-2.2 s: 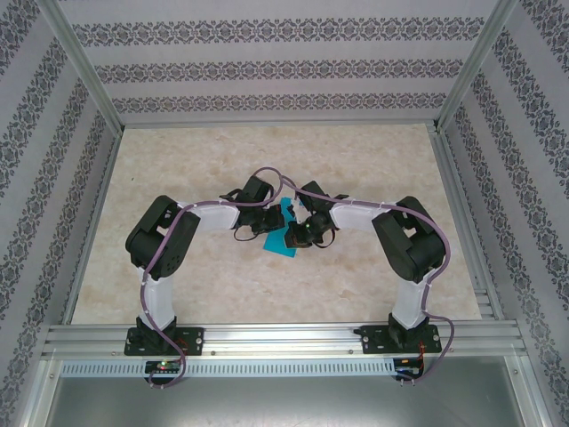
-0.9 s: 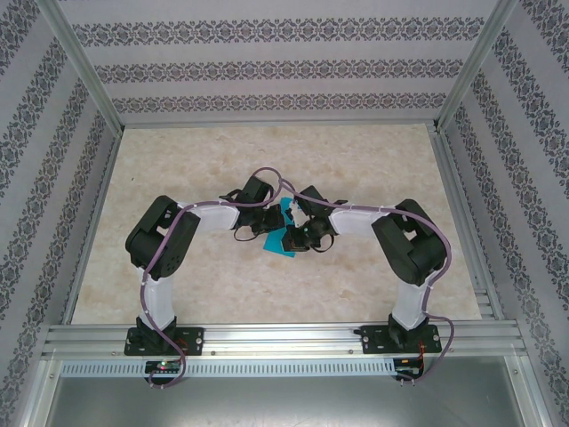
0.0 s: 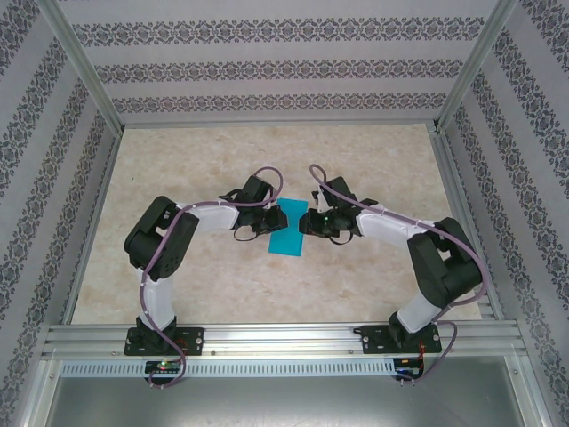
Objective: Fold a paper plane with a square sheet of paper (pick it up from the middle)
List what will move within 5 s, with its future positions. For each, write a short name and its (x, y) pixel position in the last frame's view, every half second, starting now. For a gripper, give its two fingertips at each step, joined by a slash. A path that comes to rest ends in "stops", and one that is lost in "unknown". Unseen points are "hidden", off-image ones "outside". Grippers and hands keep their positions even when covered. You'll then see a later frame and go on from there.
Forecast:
robot's left gripper: (283, 227)/(286, 226) (282, 230)/(285, 229) (282, 233)/(285, 232) (281, 234)/(284, 234) (281, 235)/(285, 234) (284, 233)/(286, 232) (292, 236)/(293, 236) stops
robot's right gripper: (300, 229)/(305, 231) (293, 230)/(299, 232) (296, 231)/(296, 231) (297, 231)/(297, 231) (298, 231)/(298, 231) (298, 230)/(298, 230) (298, 230)/(298, 230) (298, 231)/(298, 231) (297, 225)/(304, 226) (295, 247)/(295, 247) (294, 248)/(294, 249)

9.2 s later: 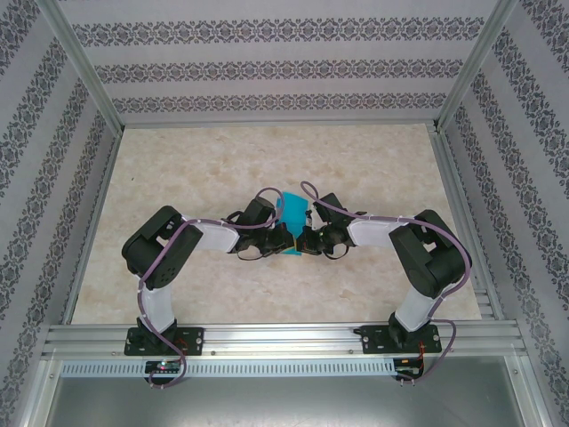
robot's left gripper: (293, 245)/(294, 245) (292, 241)/(293, 241) (292, 242)/(292, 242) (283, 234)/(283, 234) (272, 224)/(273, 224) (292, 232)/(292, 232) (281, 225)/(281, 225) (264, 211)/(265, 211) (263, 224)/(267, 222) (273, 233)/(279, 229) (277, 238)/(283, 234)
robot's right gripper: (297, 251)/(297, 251) (297, 251)/(297, 251) (297, 251)/(297, 251) (298, 252)/(298, 252) (298, 252)/(298, 252) (298, 252)/(298, 252) (298, 252)/(298, 252) (297, 244)/(303, 246) (297, 220)/(306, 223) (296, 229)/(307, 232) (302, 228)/(303, 229)

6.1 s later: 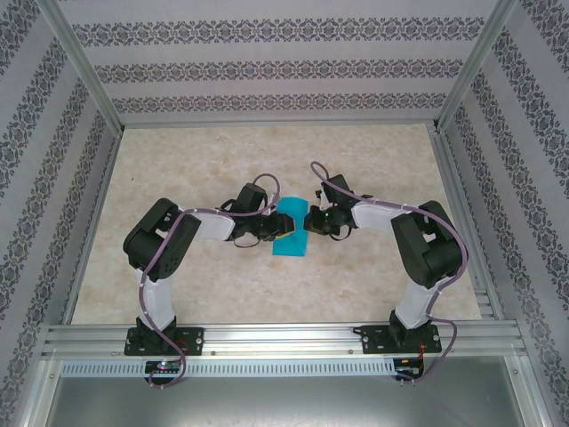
teal paper sheet: (292, 227) (290, 228) (288, 229) (270, 201) (248, 186) (250, 194) (264, 203) (267, 212) (266, 216) (268, 220) (272, 225)
robot's left gripper: (289, 233)/(295, 229) (286, 234)/(292, 231) (287, 234)/(289, 233) (275, 206)/(276, 206) (241, 196)/(241, 197) (254, 213)/(254, 213) (264, 226)/(266, 227) (282, 220)/(301, 228) (217, 221)/(246, 214) (194, 232)/(222, 220) (197, 232)/(225, 220)
robot's right gripper: (305, 228)/(306, 228) (305, 228)/(307, 229) (301, 224)/(311, 228) (321, 201)/(342, 211) (338, 201)/(364, 214) (351, 205)/(376, 220) (352, 206)/(377, 221) (351, 207)/(376, 223) (282, 208)/(293, 210) (242, 221)/(251, 222) (246, 235)/(255, 234)

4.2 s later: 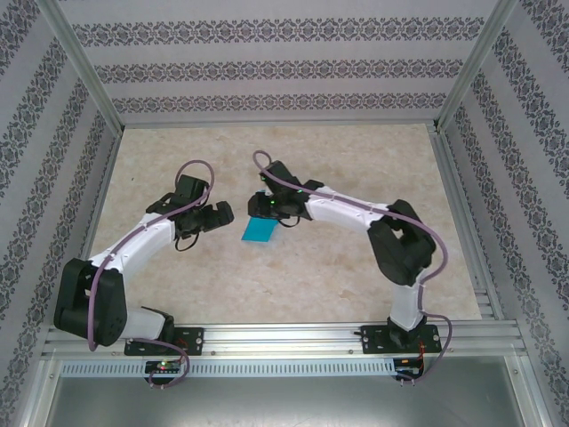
teal paper sheet: (266, 216) (270, 222) (274, 227) (274, 227) (274, 227) (274, 227) (273, 226) (271, 225) stops
robot's left gripper: (199, 228)/(227, 217) (194, 232)/(222, 219) (204, 229)/(229, 218) (245, 229)/(256, 225) (263, 231)/(271, 229) (263, 233)/(270, 231) (264, 235)/(269, 233) (259, 222)/(263, 221) (257, 224)/(260, 223) stops
robot's right gripper: (252, 211)/(261, 212) (245, 229)/(254, 229) (258, 243)/(267, 241) (278, 225)/(294, 228) (286, 235)/(300, 239) (288, 245)/(296, 249) (290, 241)/(290, 241) (279, 238)/(279, 238) (267, 232)/(268, 232) stops

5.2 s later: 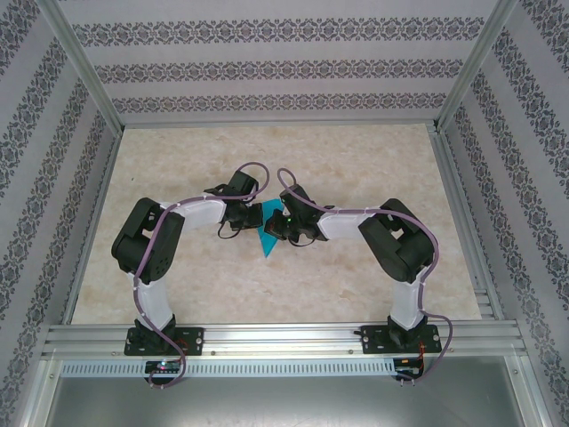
robot's left gripper: (257, 224)/(258, 223) (257, 224)/(258, 223) (257, 224)/(258, 223) (257, 224)/(258, 223) (245, 219)/(247, 218) (241, 221)/(245, 220) (259, 227)/(259, 226) (261, 234)/(261, 234) stops

